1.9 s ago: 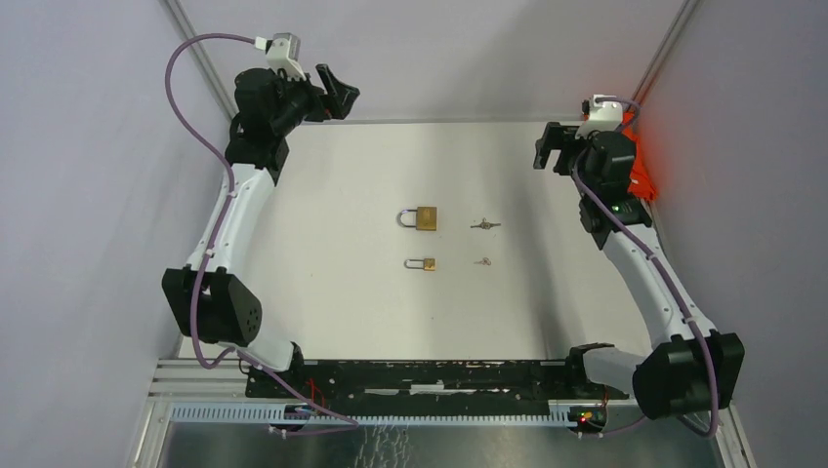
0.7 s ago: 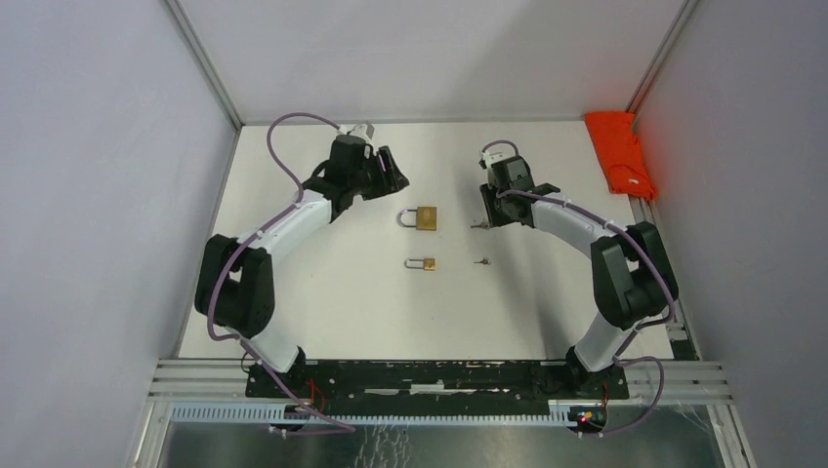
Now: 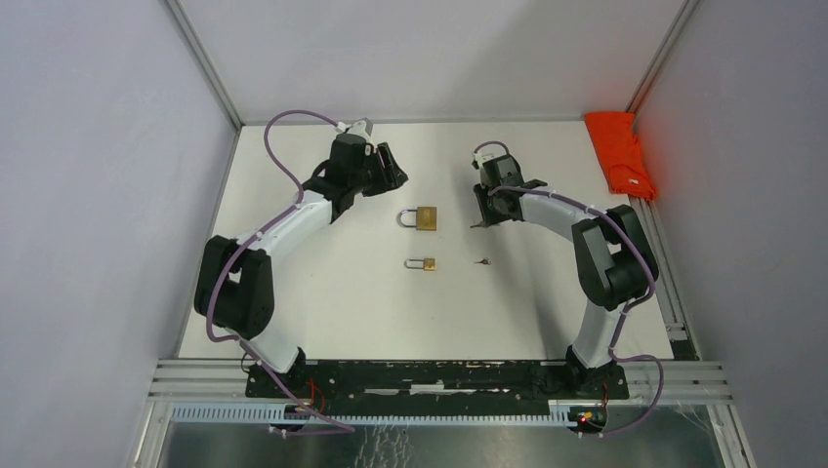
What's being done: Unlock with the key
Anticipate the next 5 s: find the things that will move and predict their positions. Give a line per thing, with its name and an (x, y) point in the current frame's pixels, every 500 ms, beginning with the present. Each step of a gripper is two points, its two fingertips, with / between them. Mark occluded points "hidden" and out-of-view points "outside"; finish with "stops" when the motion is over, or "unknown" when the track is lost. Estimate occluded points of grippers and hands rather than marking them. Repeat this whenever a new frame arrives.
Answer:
larger key set on a ring: (485, 225) (485, 225) (485, 225) (485, 224) (488, 203) (487, 190) (480, 190) (475, 193) (474, 195) (473, 190) (473, 187)
robot's left gripper: (389, 182)/(406, 177) (389, 182)/(406, 177) (389, 180)/(406, 175) (391, 179)/(405, 176) (417, 174)/(421, 173) (444, 176)/(450, 179) (460, 185)/(463, 190) (467, 192)/(468, 197) (473, 196)/(473, 202) (476, 196)/(476, 202) (477, 189)/(477, 195)
robot's right gripper: (487, 219)/(494, 216) (483, 211)/(490, 209) (485, 217)/(490, 215) (487, 219)/(487, 219) (491, 202)/(491, 202) (491, 183)/(491, 183) (483, 182)/(483, 182) (477, 185)/(477, 185) (473, 185)/(473, 185) stops

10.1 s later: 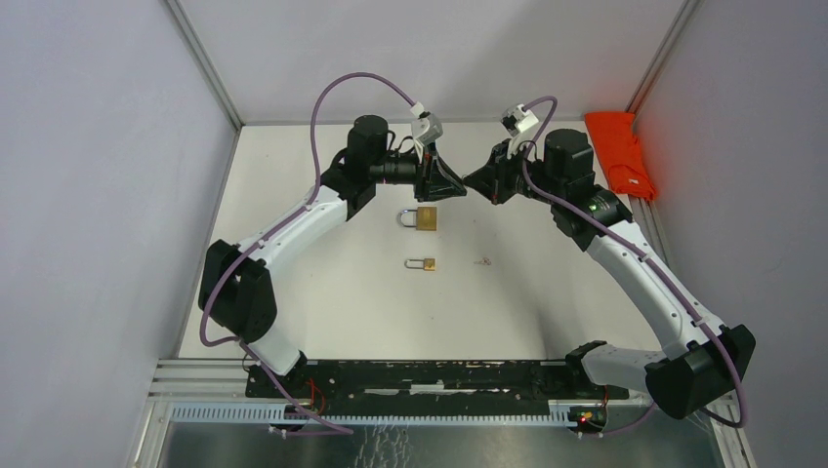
robot's left gripper: (465, 186)/(467, 192) (459, 186)/(461, 192) (452, 189)/(453, 195) (452, 192)/(454, 201) (454, 198)/(455, 206) (456, 203)/(456, 203) stops
robot's right gripper: (466, 179)/(466, 179) (466, 178)/(466, 178) (466, 179)/(466, 179) (459, 183)/(459, 183) (452, 186)/(452, 186) (453, 181)/(453, 181) (460, 181)/(460, 181) (456, 193)/(465, 186) stops

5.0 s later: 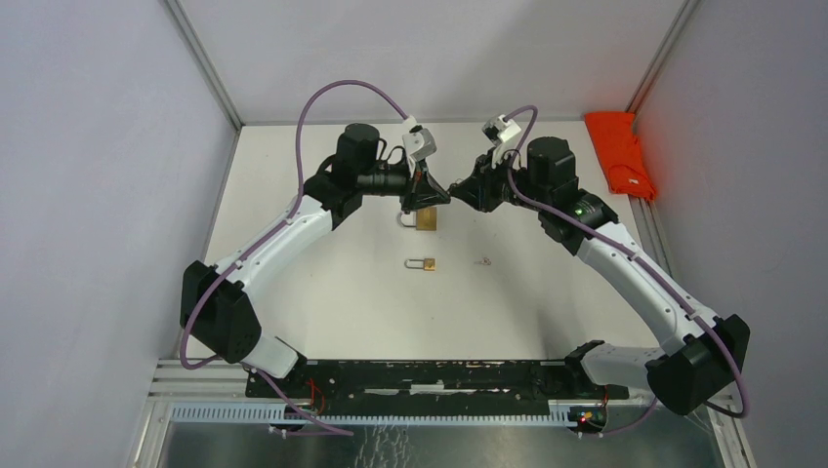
larger key set on a ring: (455, 186) (454, 188) (454, 193) (456, 198) (455, 203) (452, 208) (450, 211) (450, 212) (449, 216) (444, 216) (441, 210)
robot's left gripper: (451, 200)/(451, 200) (449, 199)/(449, 200) (447, 190)/(448, 193) (448, 191)/(449, 195) (445, 196)/(446, 201) (445, 214)/(445, 218) (446, 216)/(445, 218) (448, 214)/(448, 214) (450, 207)/(450, 207) (450, 206)/(450, 206) (449, 197)/(449, 197)
robot's right gripper: (453, 190)/(455, 188) (455, 190)/(455, 190) (460, 194)/(460, 194) (460, 195)/(460, 195) (463, 201)/(463, 201) (456, 209)/(456, 209) (455, 211)/(455, 211) (454, 212)/(454, 212) (452, 218)/(462, 206) (455, 217)/(465, 205) (460, 222)/(466, 213)

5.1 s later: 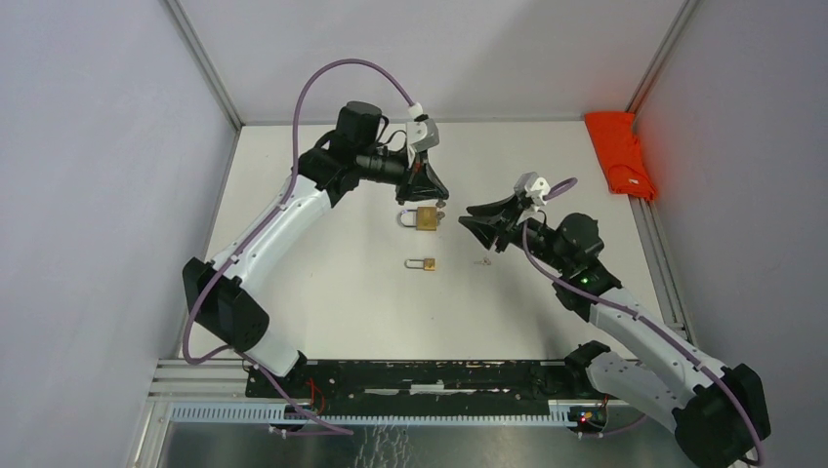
larger key set on a ring: (441, 209) (441, 207) (441, 206) (441, 206) (442, 206) (443, 209) (448, 204) (445, 185) stops
robot's left gripper: (449, 196)/(449, 196) (449, 192)/(449, 192) (448, 192)/(448, 192) (448, 191)/(448, 191) (448, 191)/(448, 191) (449, 193)/(449, 193) (449, 190)/(449, 190) (451, 157)/(451, 157) (458, 159)/(458, 159) (449, 157)/(449, 157) (444, 155)/(444, 155)
robot's right gripper: (460, 218)/(466, 209) (451, 208)/(457, 198) (441, 203)/(445, 194) (431, 201)/(434, 193) (430, 202)/(431, 199) (436, 203)/(437, 201) (443, 204)/(444, 202) (439, 181)/(440, 180) (443, 182)/(444, 181) stops

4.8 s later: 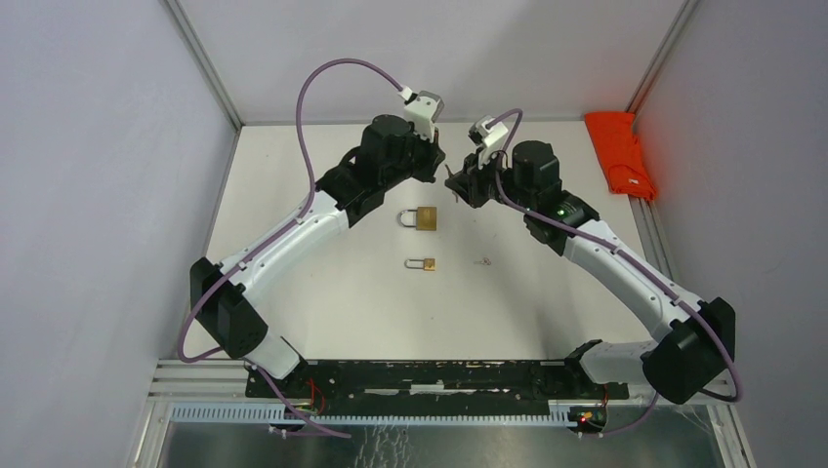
larger key set on a ring: (452, 182) (446, 181) (446, 180) (454, 180) (466, 186) (478, 194) (490, 202) stops
robot's left gripper: (444, 155)/(444, 155) (446, 156)/(446, 156) (450, 163)/(450, 163) (455, 163)/(455, 163) (453, 162)/(453, 162) (419, 170)/(421, 170) (411, 210)/(421, 213) (416, 212)/(431, 214) (419, 222)/(438, 225) stops
robot's right gripper: (448, 180)/(450, 179) (443, 185)/(445, 184) (442, 177)/(443, 176) (451, 176)/(452, 175) (457, 175)/(458, 175) (491, 182)/(492, 182) (494, 198)/(495, 198) (490, 198)/(491, 198) stops

